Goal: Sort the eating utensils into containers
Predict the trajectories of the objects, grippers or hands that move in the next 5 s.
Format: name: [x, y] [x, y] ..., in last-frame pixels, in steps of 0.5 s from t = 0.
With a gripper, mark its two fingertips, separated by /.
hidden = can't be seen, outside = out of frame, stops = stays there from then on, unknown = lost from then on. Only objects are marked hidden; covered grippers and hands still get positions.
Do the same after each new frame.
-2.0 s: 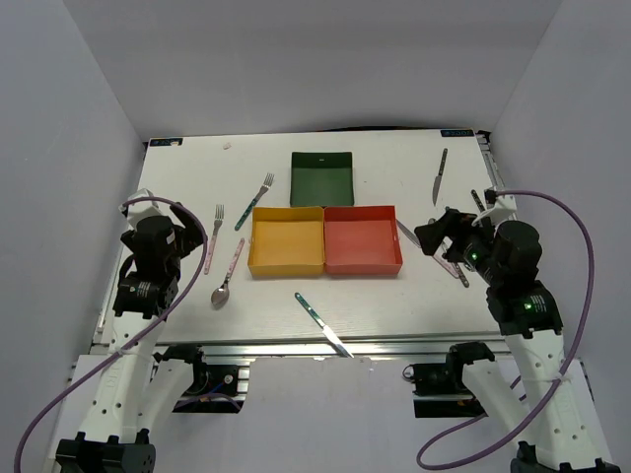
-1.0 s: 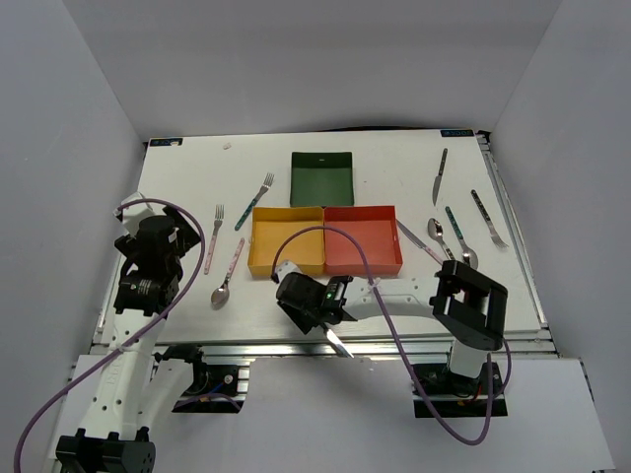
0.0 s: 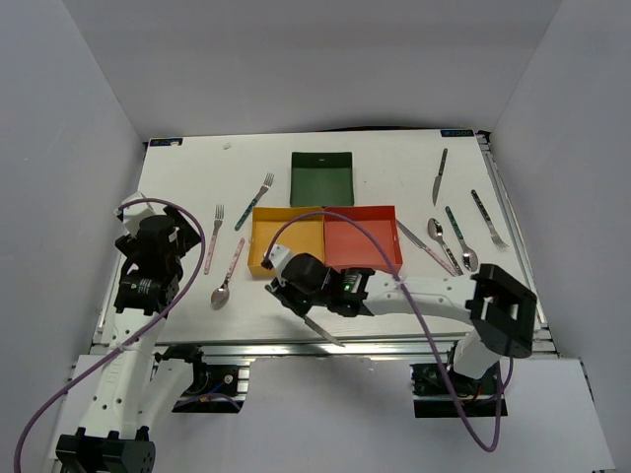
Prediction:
green-handled knife: [306, 317] [283, 244] [286, 234] [286, 237] [282, 242] stops
pink-handled knife: [427, 248] [427, 248] hidden hidden hidden [427, 248] [426, 248] [425, 245] [423, 239] [406, 215] [305, 219]
robot's right gripper: [283, 301]/[285, 299] [264, 224]/[266, 222] [268, 215]/[269, 213] [267, 224]/[280, 206] [359, 196]/[382, 187] [414, 241]/[435, 241] [420, 246]/[431, 246] [420, 248]/[431, 248] [426, 259]/[426, 259] [400, 211]/[400, 211] [302, 236]/[303, 235]

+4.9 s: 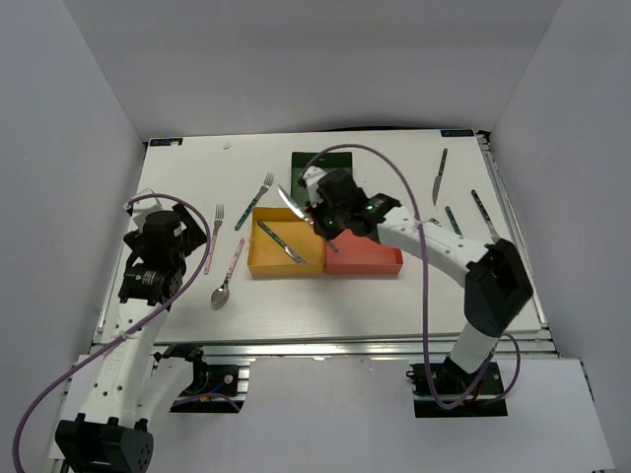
pink-handled knife: [308, 219] [282, 225] [288, 236] [291, 243] stops
dark-handled knife: [440, 177] [440, 177] [440, 177] [440, 177] [440, 177] [440, 177] [440, 177] [438, 177] [407, 170] [292, 211] [289, 228]
robot's left gripper: [161, 246]/[192, 228] [160, 247]/[191, 228] [160, 247]/[191, 228] [160, 247]/[191, 228] [160, 248]/[191, 229] [169, 248]/[200, 231] [176, 247]/[207, 232] stops
robot's right gripper: [317, 229]/[318, 229] [290, 233]/[291, 232] [290, 249]/[305, 231] [326, 199]/[353, 182] [460, 190]/[486, 202] [431, 161]/[455, 169] [431, 167]/[448, 170] [443, 168]/[443, 168] [434, 148]/[434, 148] [300, 163]/[300, 163] [276, 208]/[277, 208]

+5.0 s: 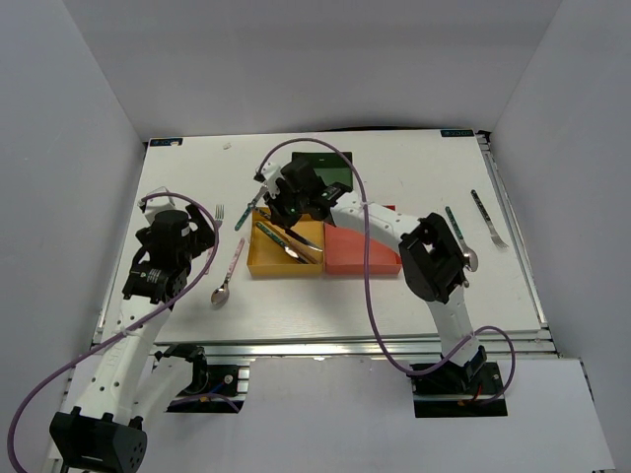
dark-handled knife: [289, 229] [288, 241] stops
pink-handled fork: [214, 238] [214, 238] [214, 238] [213, 239] [210, 236] [244, 200] [283, 171] [314, 172] [323, 182] stops
robot's left gripper: [174, 245]/[206, 229] [175, 245]/[206, 230] [177, 252]/[207, 239] [203, 255]/[218, 249] [199, 253]/[202, 252] [251, 216]/[253, 215] [312, 170]/[315, 168] [326, 179]/[328, 177] [327, 186]/[336, 176] [313, 160]/[339, 145] [215, 173]/[238, 167]
robot's right gripper: [273, 219]/[274, 219] [266, 230]/[282, 210] [290, 213]/[313, 192] [325, 252]/[346, 230] [321, 262]/[339, 244] [320, 222]/[340, 221] [399, 230]/[424, 234] [412, 245]/[439, 248] [403, 250]/[431, 251] [396, 251]/[424, 250] [386, 263]/[413, 255]

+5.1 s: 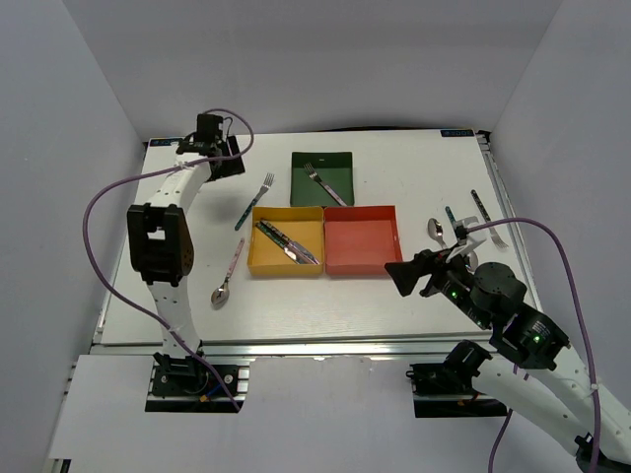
green-handled fork: [254, 201] [253, 201] [251, 200] [232, 194] [269, 141] [326, 168] [325, 183] stops
robot's left gripper: [216, 178]/[240, 172] [233, 204]/[252, 201] [235, 213]/[246, 212] [233, 207]/[233, 207] [278, 159]/[278, 158] [336, 173]/[337, 173] [331, 176]/[339, 166] [303, 164]/[331, 149] [198, 253]/[233, 245] [193, 249]/[228, 240] [199, 249]/[235, 241]
robot's right gripper: [385, 264]/[413, 255] [379, 273]/[405, 262] [375, 275]/[401, 263] [374, 275]/[400, 263] [385, 264]/[412, 257] [403, 249]/[433, 249] [402, 250]/[433, 250] [394, 235]/[428, 233] [438, 234]/[467, 244] [465, 204]/[488, 212] [473, 211]/[489, 213]

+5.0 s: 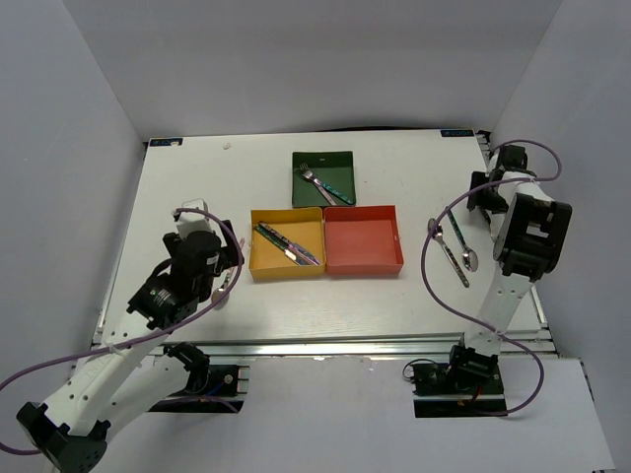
dark-handled fork: [489, 220] [472, 201] [405, 162] [325, 149] [320, 187] stops
pink-handled spoon: [229, 273] [229, 273] [229, 273] [229, 273] [229, 273] [229, 273] [229, 273] [229, 273] [213, 270] [242, 259] [324, 241]
robot's left gripper: [199, 249]/[234, 241] [202, 249]/[237, 242] [202, 249]/[237, 242] [203, 250]/[238, 243] [201, 249]/[236, 242] [203, 250]/[237, 243] [215, 264]/[242, 253] [218, 269]/[234, 262] [212, 264]/[212, 264] [235, 226]/[235, 226] [347, 208]/[347, 208]
robot's right gripper: [472, 209]/[492, 212] [484, 212]/[484, 212] [367, 132]/[369, 131] [319, 144]/[320, 143] [314, 164]/[331, 152] [364, 167]/[394, 158] [366, 223]/[390, 210] [366, 234]/[388, 218] [364, 242]/[383, 226] [386, 230]/[413, 226] [422, 220]/[453, 223]

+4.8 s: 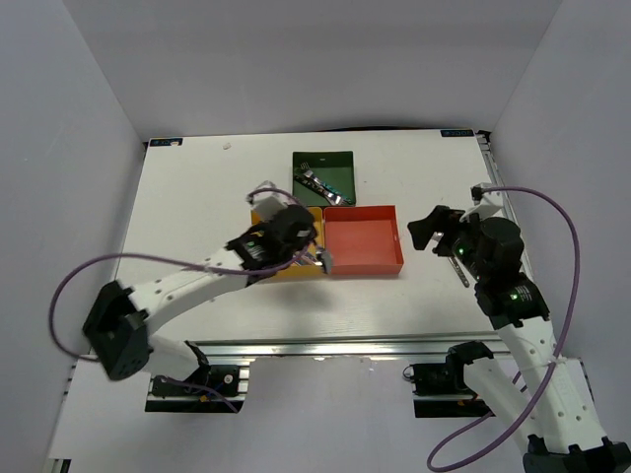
pink-handled spoon: [302, 242] [361, 238] [363, 240] stops
dark-handled spoon: [448, 252] [448, 252] [448, 252] [448, 252] [448, 252] [440, 247] [393, 225] [374, 227] [365, 235] [361, 239] [361, 239]
green-handled spoon: hidden hidden hidden hidden [461, 239] [461, 239] hidden hidden [461, 239] [462, 238] [444, 232]
robot's left gripper: [304, 224]/[304, 223] [359, 219]/[359, 219] [365, 228]/[378, 213] [329, 193]/[356, 172] [229, 252]/[266, 250] [221, 254]/[257, 254] [210, 253]/[246, 250] [208, 253]/[243, 249] [197, 254]/[232, 247] [188, 257]/[222, 247] [196, 255]/[231, 248]
robot's right gripper: [410, 223]/[439, 225] [424, 224]/[456, 228] [420, 227]/[452, 229] [425, 239]/[454, 245] [436, 254]/[461, 257] [440, 254]/[442, 254] [389, 225]/[391, 224] [366, 228]/[373, 222] [404, 205]/[426, 199] [441, 218]/[464, 220] [454, 226]/[454, 226]

